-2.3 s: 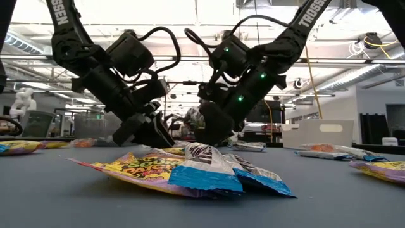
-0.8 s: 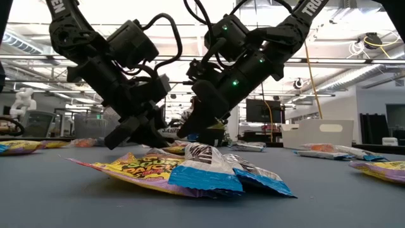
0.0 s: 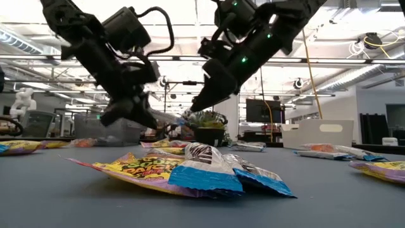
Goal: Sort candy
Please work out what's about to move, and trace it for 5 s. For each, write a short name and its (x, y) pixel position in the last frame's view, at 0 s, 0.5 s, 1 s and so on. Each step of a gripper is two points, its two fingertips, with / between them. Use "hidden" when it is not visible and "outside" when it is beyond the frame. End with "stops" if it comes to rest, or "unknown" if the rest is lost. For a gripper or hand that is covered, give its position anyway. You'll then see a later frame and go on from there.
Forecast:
blue and white snack bar: (166, 118) (136, 114) (111, 113) (112, 129) (112, 139) stops
red candy packet: (182, 144) (182, 144) (182, 144) (182, 144) (182, 144) (182, 144) (182, 144) (182, 137) (207, 100) hidden hidden
robot's left gripper: (157, 125)/(156, 127) (121, 99)/(121, 100) (104, 118)/(104, 118) (102, 120)/(105, 123) (128, 98)/(131, 100) (158, 82)/(162, 82) (165, 70)/(168, 69) stops
robot's right gripper: (193, 108)/(198, 107) (200, 104)/(203, 104) (200, 104)/(203, 104) (201, 105)/(204, 105) (201, 107)/(204, 106) (185, 126)/(190, 124) (182, 140)/(188, 139) (186, 147)/(188, 147) (204, 99)/(204, 99) (326, 76)/(326, 77) outside

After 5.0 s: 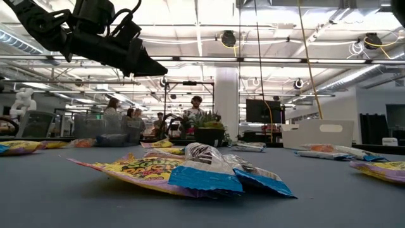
yellow candy packet: hidden hidden hidden hidden hidden hidden hidden (333, 148) (331, 138) (320, 108) (313, 110)
blue and white snack bar: (358, 153) (358, 153) (358, 153) (358, 153) (358, 153) (358, 153) (358, 153) (370, 153) (373, 155) stops
orange candy packet: (319, 148) (319, 148) (319, 148) (319, 148) (319, 148) (319, 148) (319, 148) (318, 148) (313, 149) (310, 150) (309, 150)
robot's right gripper: outside outside outside outside outside (346, 117)/(346, 116) (330, 147)/(335, 146) (330, 156)/(336, 155) (322, 135)/(322, 135) (308, 88)/(308, 88) (307, 101)/(307, 101)

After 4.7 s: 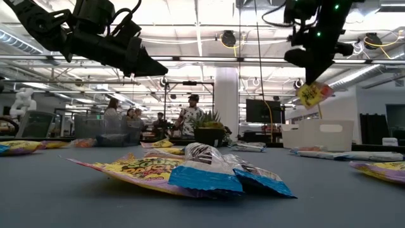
yellow candy packet: (315, 94) (313, 117) (316, 129) hidden hidden hidden hidden hidden hidden hidden hidden
robot's left gripper: (166, 72)/(168, 71) (166, 72)/(168, 71) (164, 76)/(167, 75) (164, 76)/(166, 75) (163, 82)/(164, 81) (134, 96)/(132, 93) (95, 106)/(91, 104) (67, 111)/(62, 109) outside outside outside
robot's right gripper: (310, 84)/(310, 84) (311, 113)/(311, 113) (312, 122)/(315, 122) (289, 93)/(289, 93) (266, 81)/(266, 81) (285, 87)/(285, 87) (289, 73)/(289, 73) (302, 73)/(302, 73) (309, 67)/(309, 67) (309, 75)/(309, 75) (309, 75)/(309, 75)

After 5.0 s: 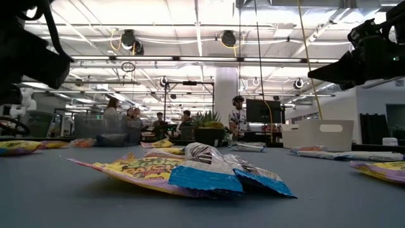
blue and white snack bar: hidden hidden hidden hidden (85, 100) (117, 107) (118, 121) (117, 130) (116, 134) stops
robot's left gripper: outside outside outside (14, 113)/(9, 113) (101, 97)/(101, 97) (126, 103)/(126, 103) (121, 116)/(121, 116) (125, 108)/(128, 111) (150, 96)/(152, 98) (161, 120)/(162, 122) (160, 128)/(161, 131)

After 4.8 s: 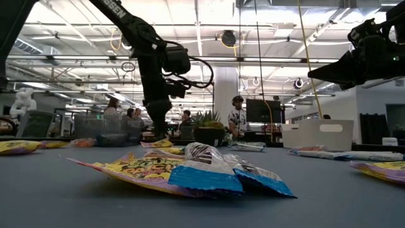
yellow candy packet: (156, 144) (156, 144) (156, 144) (173, 133) (189, 123) (211, 108) (240, 85) (271, 78) (287, 79) (297, 90) (297, 99)
robot's left gripper: (160, 128)/(161, 132) (159, 127)/(162, 132) (158, 128)/(161, 133) (156, 144)/(158, 148) (179, 133)/(179, 133) (215, 103)/(215, 103) (239, 82)/(239, 82) (277, 72)/(277, 72) (283, 77)/(283, 77) (300, 89)/(300, 89) (298, 101)/(298, 101)

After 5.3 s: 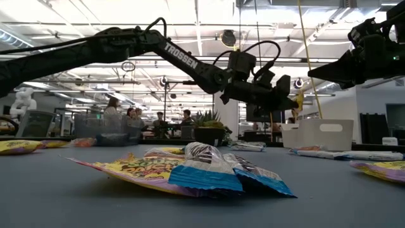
yellow candy packet: (297, 104) (296, 108) (297, 103) (300, 100) (297, 120) (296, 127) stops
robot's left gripper: (297, 103)/(297, 103) (295, 108)/(295, 107) (295, 103)/(295, 102) (298, 94)/(302, 92) (299, 94)/(304, 91) (301, 98)/(301, 98) (278, 95)/(278, 95) (219, 80)/(219, 80) (178, 83)/(178, 83) (153, 89)/(153, 89) (137, 82)/(137, 82)
robot's right gripper: (309, 74)/(309, 74) (309, 74)/(309, 74) (309, 74)/(309, 74) (309, 74)/(309, 74) (309, 74)/(309, 74) (309, 74)/(309, 74) (309, 74)/(309, 74) (309, 74)/(309, 74) (309, 74)/(309, 74) (308, 71)/(308, 71) (308, 53)/(308, 53)

